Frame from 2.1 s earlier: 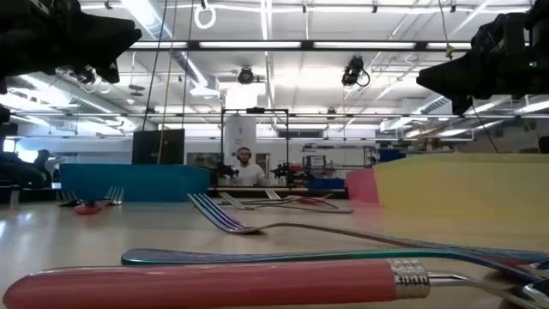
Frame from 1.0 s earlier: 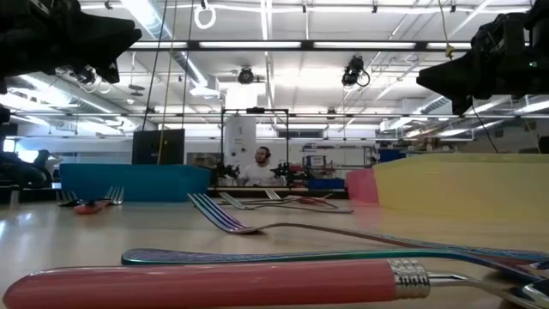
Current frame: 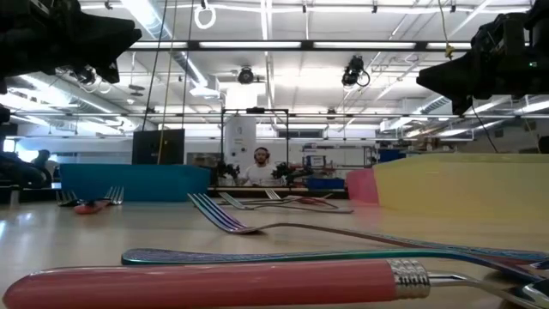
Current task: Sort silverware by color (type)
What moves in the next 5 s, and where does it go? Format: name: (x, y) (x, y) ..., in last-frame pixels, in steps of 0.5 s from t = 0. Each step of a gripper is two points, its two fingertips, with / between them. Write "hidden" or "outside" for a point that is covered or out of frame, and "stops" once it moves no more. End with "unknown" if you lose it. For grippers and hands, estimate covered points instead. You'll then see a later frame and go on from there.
robot's right gripper: (419, 76)/(416, 81) (419, 76)/(416, 81) (419, 76)/(416, 81) (419, 76)/(416, 81) (419, 76)/(416, 81) (419, 76)/(416, 81) (419, 76)/(416, 82) (419, 76)/(416, 81) (421, 54)/(418, 61) (421, 52)/(418, 58) (426, 33)/(423, 42)

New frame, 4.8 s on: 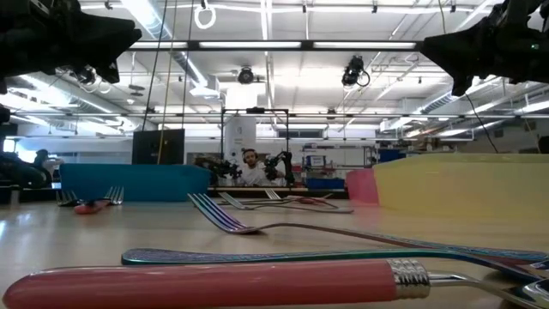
robot's left gripper: (140, 34)/(134, 27) (140, 33)/(134, 24) (143, 34)/(139, 28) (145, 37)/(141, 29) (144, 34)/(140, 26) (146, 39)/(139, 26) (144, 41)/(142, 26) (155, 32)/(155, 20) (194, 45)/(198, 38) (205, 70)/(211, 66) (205, 69)/(211, 65)
robot's right gripper: (423, 43)/(420, 50) (426, 33)/(423, 41) (423, 41)/(422, 48) (422, 42)/(422, 48) (420, 49)/(421, 54) (418, 56)/(417, 66) (418, 29)/(416, 40) (358, 55)/(359, 63) (313, 91)/(314, 95) (287, 134)/(287, 137) (275, 173)/(274, 175)

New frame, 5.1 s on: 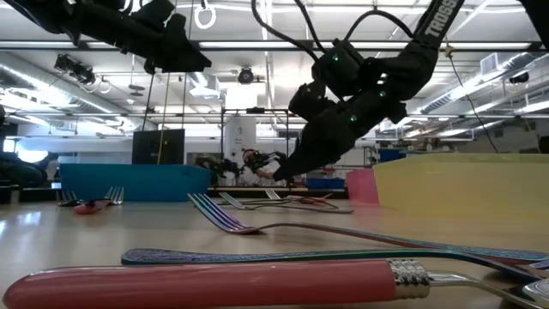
metal fork: (300, 203) (300, 203) (300, 203) (304, 203) (306, 203) (304, 201) (308, 191) (349, 164) (390, 137) (430, 118) (468, 128)
robot's left gripper: (205, 69)/(211, 65) (205, 74)/(212, 70) (209, 86)/(216, 83) (210, 84)/(217, 81) (210, 82)/(217, 79) (210, 82)/(217, 79) (210, 82)/(217, 79) (210, 83)/(217, 80) stops
robot's right gripper: (274, 174)/(273, 176) (275, 186)/(274, 186) (280, 193)/(281, 192) (292, 205)/(294, 202) (295, 205)/(297, 203) (288, 199)/(290, 198) (287, 194)/(289, 192) (293, 168)/(295, 164) (342, 120)/(345, 117) (437, 122)/(437, 122) (494, 145)/(496, 144)

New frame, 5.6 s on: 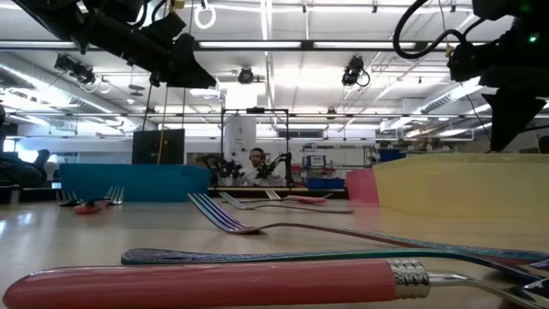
metal fork: (512, 140) (505, 138) (496, 142) (485, 161) hidden hidden hidden hidden hidden hidden hidden
robot's left gripper: (209, 86)/(216, 84) (210, 83)/(217, 79) (210, 82)/(217, 79) (212, 82)/(218, 78) (222, 82)/(226, 74) (264, 109)/(267, 109) (277, 153)/(275, 156) (289, 176)/(285, 178) (289, 171)/(285, 175) (251, 111)/(246, 109) (216, 127)/(213, 124)
robot's right gripper: (496, 150)/(500, 149) (476, 146)/(480, 146) (477, 151)/(478, 150) (468, 157)/(471, 155) (414, 149)/(418, 149) (373, 118)/(376, 119) (369, 117)/(374, 117) (369, 117)/(373, 117) (366, 116)/(370, 116) (304, 122)/(311, 123) (289, 140)/(297, 142)

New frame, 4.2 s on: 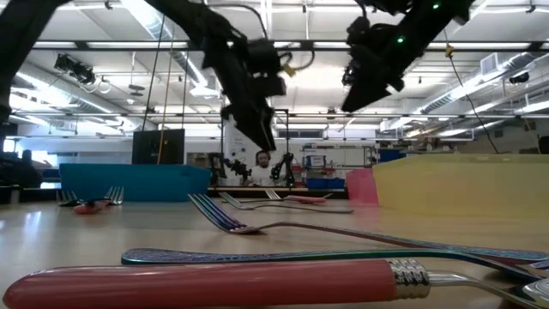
pink-handled fork: (298, 198) (298, 198) (298, 198) (298, 198) (298, 198) (301, 198) (312, 172) (333, 124) (364, 71) (351, 77) (339, 80)
robot's left gripper: (272, 148)/(267, 149) (232, 109)/(228, 106) (211, 143)/(208, 138) (228, 155)/(225, 152) (240, 149)/(237, 147) (240, 149)/(237, 147) (240, 149)/(237, 147) (247, 144)/(246, 141) (273, 117)/(274, 110) (297, 85)/(295, 76) (312, 71)/(311, 60)
robot's right gripper: (340, 109)/(346, 111) (297, 131)/(305, 132) (288, 153)/(296, 155) (279, 175)/(287, 176) (288, 194)/(295, 194) (290, 200)/(296, 200) (292, 189)/(293, 189) (325, 122)/(327, 122) (359, 59)/(361, 59) (358, 68)/(360, 67) (326, 73)/(328, 72)

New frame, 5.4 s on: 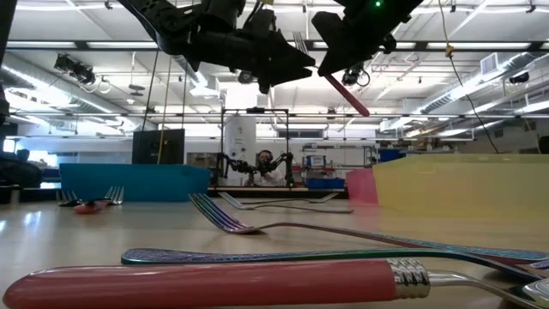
pink-handled fork: (330, 78) (329, 81) (321, 88) (292, 102) (225, 114) (172, 121) (151, 138) (144, 156) hidden hidden hidden
robot's left gripper: (313, 72)/(315, 62) (313, 70)/(315, 63) (314, 68)/(314, 67) (294, 90)/(294, 89) (228, 89)/(228, 88) (175, 106)/(176, 106) (160, 134)/(160, 134) (156, 155)/(156, 156) (155, 163)/(155, 163) (163, 162)/(163, 162) (161, 161)/(162, 163)
robot's right gripper: (322, 73)/(324, 73) (320, 77)/(322, 77) (316, 79)/(318, 79) (319, 82)/(325, 81) (329, 93)/(333, 91) (357, 110)/(360, 107) (359, 111)/(362, 107) (379, 115)/(381, 109) (390, 122)/(392, 117) (378, 125)/(380, 120) (364, 123)/(368, 119)

